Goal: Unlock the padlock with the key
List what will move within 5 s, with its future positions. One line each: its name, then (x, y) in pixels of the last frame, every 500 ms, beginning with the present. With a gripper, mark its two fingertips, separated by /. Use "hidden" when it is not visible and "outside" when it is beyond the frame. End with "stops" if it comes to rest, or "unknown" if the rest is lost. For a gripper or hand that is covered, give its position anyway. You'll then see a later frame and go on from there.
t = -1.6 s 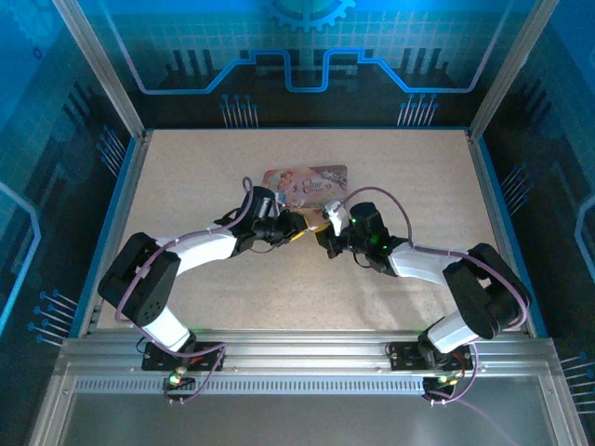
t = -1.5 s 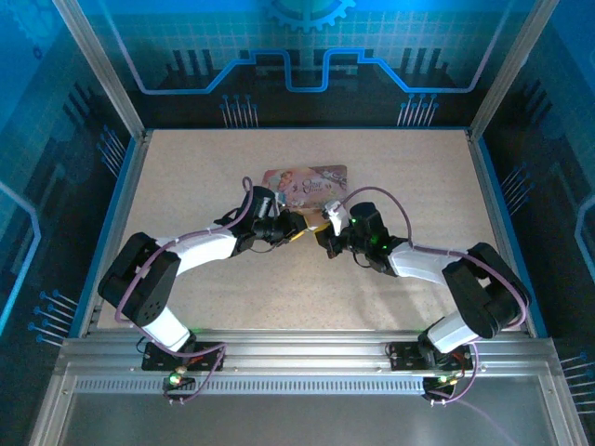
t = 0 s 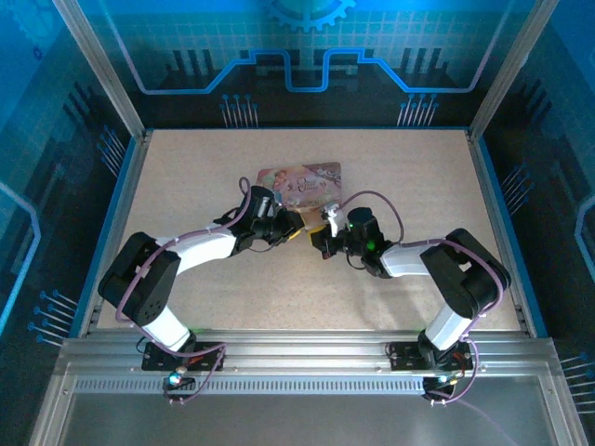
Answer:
small blue padlock: (301, 227) (302, 226) (303, 225) (304, 229) (305, 233) (305, 236) (305, 238) (304, 238) (306, 238) stops
small silver key: (307, 230) (307, 228) (308, 226) (310, 230) (312, 234) (312, 237) (311, 241) (310, 242) hidden hidden hidden
robot's left gripper: (301, 229)/(305, 226) (302, 229)/(306, 226) (303, 228)/(306, 225) (304, 231)/(308, 228) (301, 236)/(309, 230) (289, 237)/(298, 230) (292, 239)/(300, 232) (295, 245)/(301, 236) (302, 244)/(306, 237) (305, 239)/(305, 237) (307, 239)/(308, 237)
robot's right gripper: (309, 234)/(309, 234) (310, 231)/(310, 231) (309, 228)/(309, 228) (310, 233)/(310, 232) (311, 238)/(311, 238) (311, 242)/(312, 242) (311, 245)/(311, 245) (309, 245)/(309, 245) (309, 245)/(309, 245) (309, 243)/(310, 243) (319, 237)/(330, 237)

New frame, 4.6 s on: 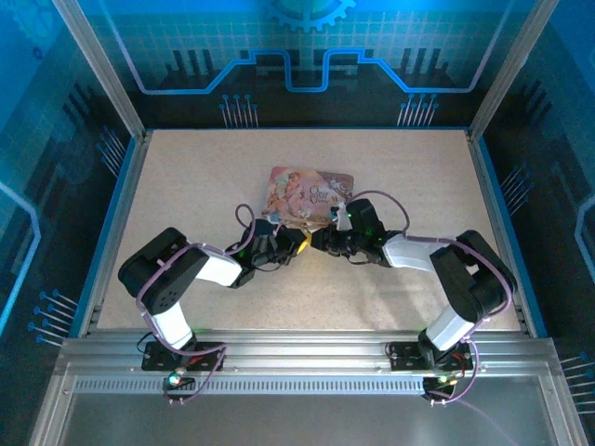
robot's left gripper: (306, 238)/(307, 237) (307, 239)/(308, 237) (307, 239)/(308, 238) (307, 239)/(308, 238) (308, 239)/(308, 238) (308, 239)/(308, 238) (307, 238)/(307, 237) (307, 238)/(307, 237) (307, 237)/(308, 236) (299, 238)/(304, 228) (257, 223)/(272, 207)
robot's right gripper: (309, 242)/(312, 244) (324, 235)/(336, 232) (327, 240)/(339, 221) (323, 248)/(329, 227) (317, 252)/(320, 236) (314, 246)/(315, 239) (313, 242)/(314, 240) (314, 240)/(314, 240) (313, 240)/(313, 239) (317, 241)/(317, 241) (323, 243)/(323, 243)

